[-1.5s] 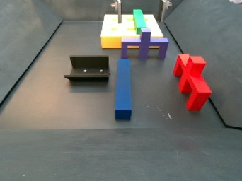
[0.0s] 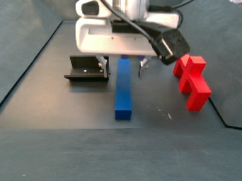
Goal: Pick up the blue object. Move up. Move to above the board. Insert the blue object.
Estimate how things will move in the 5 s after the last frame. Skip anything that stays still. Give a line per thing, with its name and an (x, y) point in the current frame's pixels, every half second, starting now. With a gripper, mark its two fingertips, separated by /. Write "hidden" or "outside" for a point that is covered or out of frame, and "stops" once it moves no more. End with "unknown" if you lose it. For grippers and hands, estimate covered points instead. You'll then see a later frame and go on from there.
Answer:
long blue block: (123, 88) (124, 88) (124, 88) (125, 88) (126, 90) (125, 89) (126, 65) (128, 25) (128, 1) hidden hidden
gripper: (107, 74)/(138, 76) (109, 83)/(139, 85) (114, 84)/(132, 86) (117, 84)/(130, 85) (118, 87)/(131, 88) (119, 86)/(132, 87) (118, 71)/(132, 73) (118, 17)/(137, 19) outside outside outside

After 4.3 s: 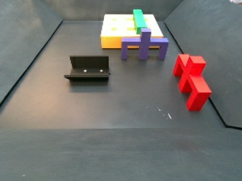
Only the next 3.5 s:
long blue block: hidden hidden hidden hidden hidden hidden (117, 14) (120, 18)
gripper: outside outside outside outside outside outside (111, 14)/(120, 14) (116, 17)/(124, 18)

